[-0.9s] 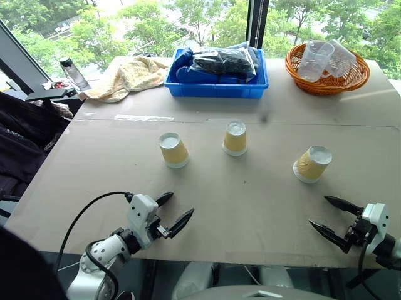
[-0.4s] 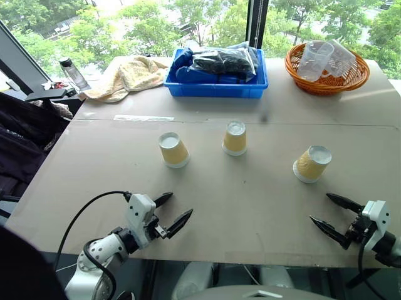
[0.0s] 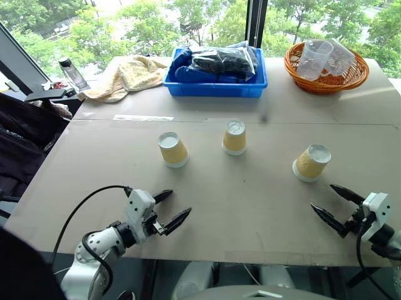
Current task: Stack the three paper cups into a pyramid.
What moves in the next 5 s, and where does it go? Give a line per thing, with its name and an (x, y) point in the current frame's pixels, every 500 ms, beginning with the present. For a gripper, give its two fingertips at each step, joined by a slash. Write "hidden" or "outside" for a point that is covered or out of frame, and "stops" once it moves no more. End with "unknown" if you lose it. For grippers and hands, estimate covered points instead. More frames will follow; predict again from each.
yellow paper cup: (311, 163) (311, 161) (309, 160) (308, 159) (270, 167) (230, 183) (221, 190) (217, 191) stops
yellow paper cup: (234, 138) (232, 137) (230, 137) (230, 137) (229, 137) (228, 137) (228, 137) (224, 136) (220, 136) (218, 136) (235, 143)
yellow paper cup: (174, 150) (170, 151) (168, 151) (168, 151) (167, 151) (167, 151) (167, 151) (163, 152) (159, 153) stops
left gripper: (174, 190)/(192, 208) (185, 159)/(197, 187) (188, 160)/(197, 191) (191, 157)/(197, 191) (182, 152)/(189, 185) (173, 152)/(181, 185) (164, 152)/(173, 184) (152, 134)/(166, 157) (145, 123)/(163, 140) (145, 125)/(162, 144) (152, 132)/(167, 154)
right gripper: (330, 184)/(310, 203) (330, 145)/(307, 160) (327, 146)/(304, 160) (325, 147)/(304, 157) (283, 153)/(268, 167) (237, 165)/(227, 186) (236, 158)/(230, 188) (232, 131)/(221, 156) (226, 116)/(210, 135) (222, 119)/(206, 134) (238, 126)/(225, 141)

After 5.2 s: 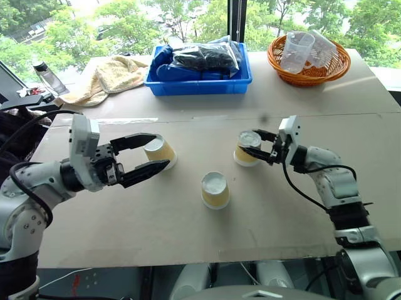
yellow paper cup: (216, 191) (216, 190) (217, 189) (218, 189) (220, 189) (224, 188) stops
yellow paper cup: (247, 148) (253, 184) (248, 191) (249, 192) (251, 193) (256, 193) stops
yellow paper cup: (160, 152) (162, 152) (163, 151) (163, 151) (166, 149) (172, 147) (172, 147) (172, 146) (183, 144) (227, 146) (243, 168)
left gripper: (157, 136)/(170, 161) (173, 137)/(181, 167) (180, 139)/(185, 170) (180, 150)/(183, 181) (163, 144)/(180, 167) (154, 132)/(180, 144) (159, 128)/(184, 138) (161, 128)/(184, 135) (175, 127)/(194, 135) (235, 122)/(241, 146) (257, 147)/(257, 172)
right gripper: (251, 130)/(239, 146) (252, 164)/(245, 185) (245, 170)/(240, 195) (257, 163)/(252, 194) (288, 141)/(284, 174) (295, 135)/(291, 168) (295, 136)/(289, 168) (297, 133)/(290, 164) (302, 135)/(294, 165) (317, 144)/(309, 176) (316, 145)/(308, 180)

